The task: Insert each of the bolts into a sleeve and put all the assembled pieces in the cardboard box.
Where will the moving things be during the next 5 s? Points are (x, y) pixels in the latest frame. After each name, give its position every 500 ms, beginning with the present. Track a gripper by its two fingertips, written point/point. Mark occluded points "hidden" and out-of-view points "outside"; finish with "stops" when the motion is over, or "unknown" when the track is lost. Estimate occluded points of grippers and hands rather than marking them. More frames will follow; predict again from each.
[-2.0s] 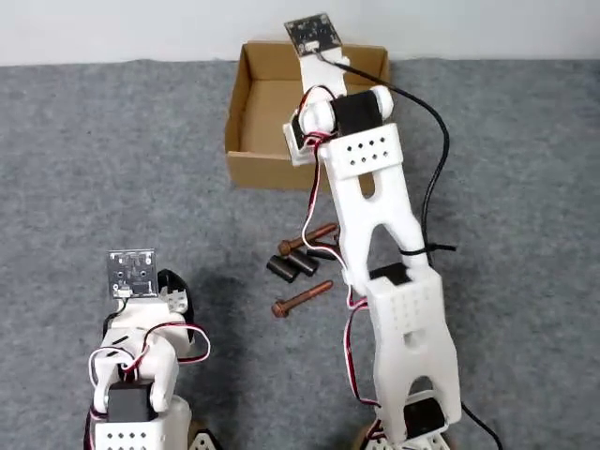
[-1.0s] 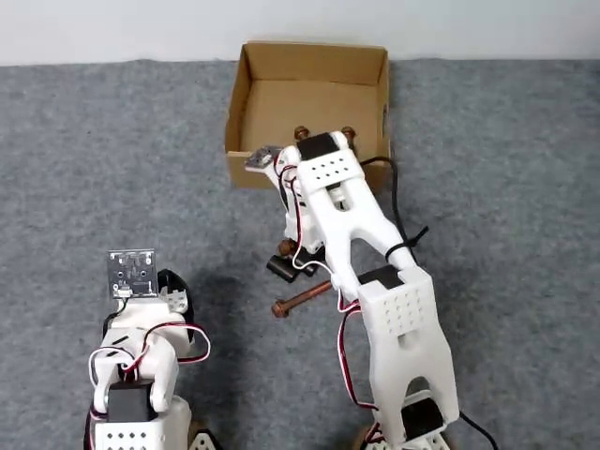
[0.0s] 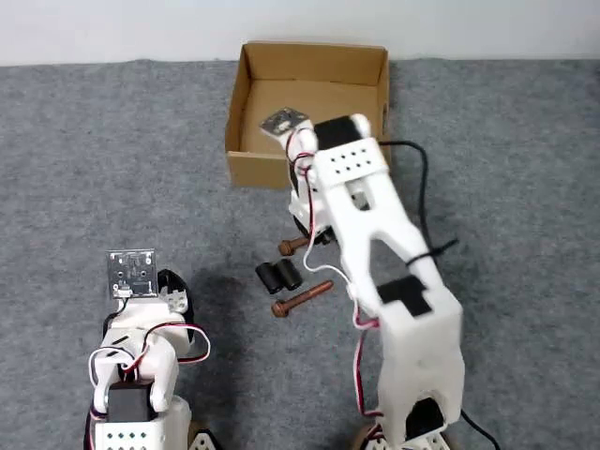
black sleeve: (330, 235) (356, 266) hidden hidden (451, 303) stops
copper bolt: (302, 299) (302, 299) (302, 299) (302, 299) (302, 299) (302, 299) (302, 299) (305, 292) (314, 274) (246, 256) (178, 260)
left gripper: (157, 274)/(166, 272) (165, 273)/(174, 272) (180, 270)/(190, 268) (188, 260)/(202, 259) (221, 262)/(241, 270) (276, 280)/(297, 299) (291, 287)/(310, 308) (293, 288)/(307, 308) (304, 272)/(315, 284) (245, 261)/(250, 269) (189, 260)/(180, 275)
right gripper: (323, 244)/(332, 227) (380, 277)/(393, 264) (435, 287)/(453, 285) (444, 303)/(463, 306) stops

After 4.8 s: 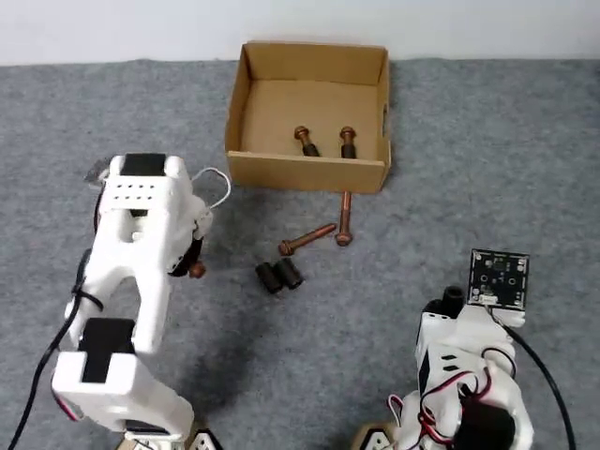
black sleeve: (453, 300) (453, 300) (453, 300) (453, 300) (452, 301) (452, 301) (450, 301) (442, 300) (433, 299) (415, 291) (352, 276)
copper bolt: (178, 257) (178, 264) (183, 272) (187, 278) (187, 278) (187, 277) (191, 268) (188, 251) hidden hidden (157, 239)
left gripper: (187, 258)/(178, 272) (191, 262)/(184, 278) (192, 264)/(197, 282) (190, 261)/(205, 282) (181, 248)/(191, 273) (192, 260)/(194, 283) (197, 261)/(197, 273) (194, 241)/(199, 253) (182, 222)/(193, 232) (155, 228)/(171, 231) (147, 235)/(167, 239)
right gripper: (440, 302)/(463, 306) (440, 302)/(463, 306) (440, 302)/(463, 306) (439, 302)/(463, 306) (439, 303)/(462, 307) (439, 303)/(462, 307) (437, 303)/(461, 306) (429, 302)/(453, 305) (419, 302)/(443, 304) (401, 292)/(426, 296) (338, 280)/(363, 278)

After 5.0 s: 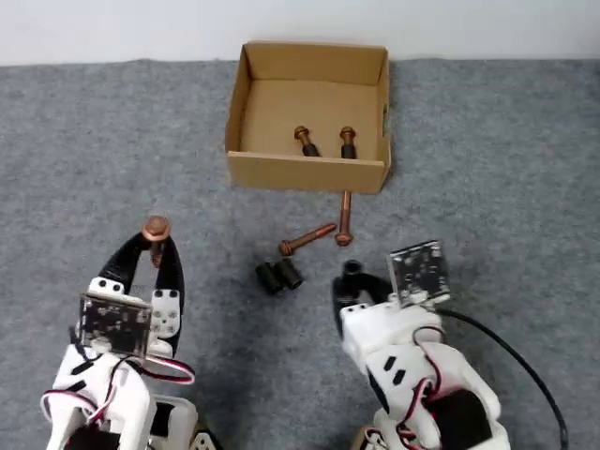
black sleeve: (352, 276) (299, 287) (276, 303) (274, 298) (276, 294) (304, 281) (333, 268) (362, 254) (364, 171) (365, 122) hidden
copper bolt: (157, 239) (219, 253) (249, 265) (248, 265) (262, 278) (296, 268) (329, 257) (362, 247) (365, 163) (367, 112) hidden
left gripper: (147, 235)/(167, 239) (203, 247)/(227, 248) (233, 258)/(257, 260) (232, 259)/(256, 258) (246, 272)/(268, 271) (221, 265)/(239, 264) (196, 259)/(211, 257) (172, 252)/(182, 249) (161, 267)/(171, 265) (155, 277)/(164, 275) (155, 277)/(164, 275)
right gripper: (338, 280)/(363, 278) (288, 296)/(310, 282) (264, 312)/(286, 293) (262, 309)/(285, 290) (266, 309)/(285, 281) (293, 290)/(314, 267) (321, 271)/(344, 254) (348, 251)/(373, 240) (351, 171)/(374, 163) (340, 128)/(358, 117) (323, 136)/(329, 117)

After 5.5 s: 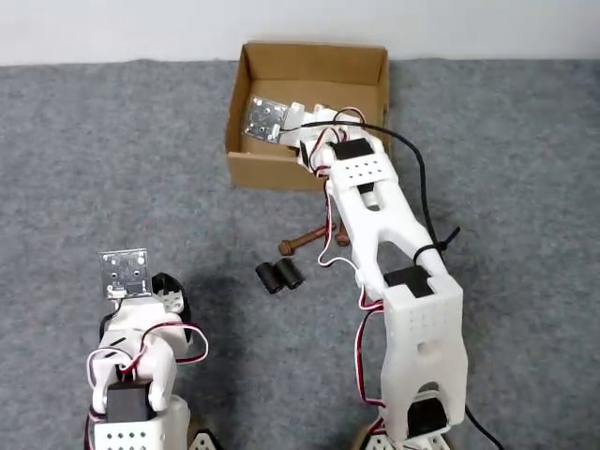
black sleeve: (289, 274) (289, 274) (289, 274) (289, 274) (290, 273) (290, 270) (298, 263) hidden hidden (441, 286) (442, 288)
left gripper: (155, 277)/(164, 275) (155, 277)/(164, 275) (150, 278)/(160, 276) (148, 278)/(157, 277) (148, 278)/(157, 277) (148, 278)/(157, 277) (148, 278)/(157, 277) (148, 278)/(157, 277) (150, 277)/(159, 275) (161, 257)/(177, 254) (234, 240)/(261, 253)
right gripper: (327, 137)/(321, 115) (321, 133)/(332, 114) (296, 200)/(314, 187) (280, 263)/(301, 250) (279, 279)/(301, 268) (279, 275)/(300, 264) (288, 265)/(308, 258) (360, 269)/(380, 266) (418, 284)/(438, 288) (427, 279)/(451, 288) (429, 281)/(453, 290)

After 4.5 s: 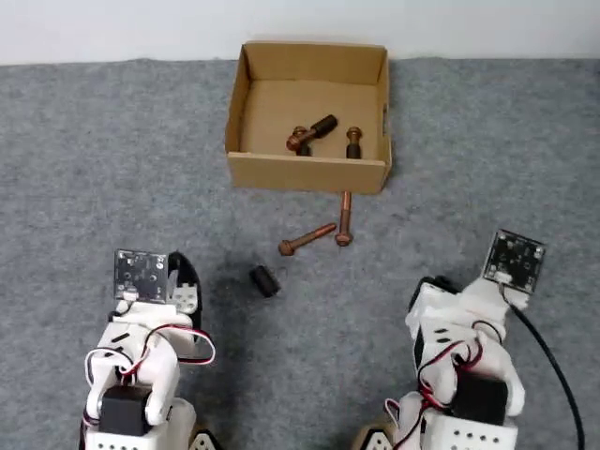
copper bolt: (307, 239) (307, 239) (307, 239) (307, 239) (306, 229) (288, 223) (247, 230) (211, 245) (175, 260) stops
left gripper: (161, 257)/(177, 254) (234, 240)/(261, 253) (279, 221)/(298, 238) (292, 224)/(306, 244) (295, 222)/(306, 236) (279, 224)/(291, 233) (240, 231)/(255, 239) (208, 234)/(216, 246) (176, 236)/(178, 253) (167, 241)/(173, 263) (158, 246)/(168, 274)

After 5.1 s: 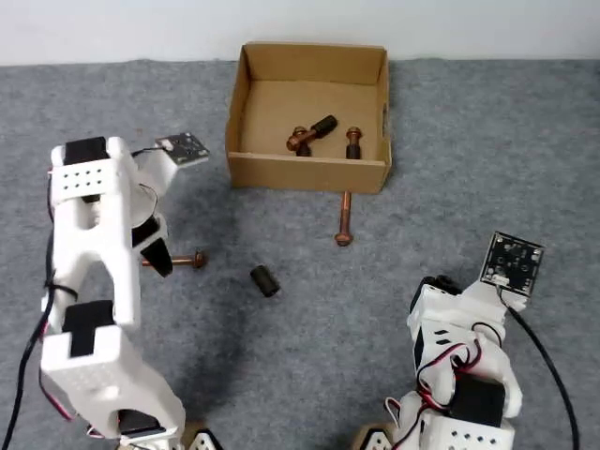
black sleeve: (442, 286) (442, 286) (442, 286) (446, 281) (425, 277) (397, 273) (342, 290) (305, 303) (298, 303) stops
copper bolt: (175, 260) (175, 260) (181, 258) (183, 273) (196, 259) (212, 238) (232, 229) (265, 243) (273, 260) (279, 267) (289, 292)
left gripper: (156, 247)/(167, 276) (180, 247)/(188, 274) (192, 248)/(194, 264) (189, 260)/(191, 273) (198, 247)/(207, 259) (212, 229)/(227, 237) (217, 219)/(239, 218) (245, 232)/(271, 231) (254, 247)/(278, 246) (262, 256)/(285, 258) (273, 286)/(300, 297)
right gripper: (429, 279)/(453, 288) (429, 279)/(453, 288) (429, 279)/(453, 288) (432, 275)/(457, 283) (411, 272)/(435, 278) (382, 269)/(408, 272) (329, 289)/(353, 284) (292, 305)/(315, 294) (284, 305)/(306, 289) (284, 304)/(303, 282) (284, 307)/(304, 285)

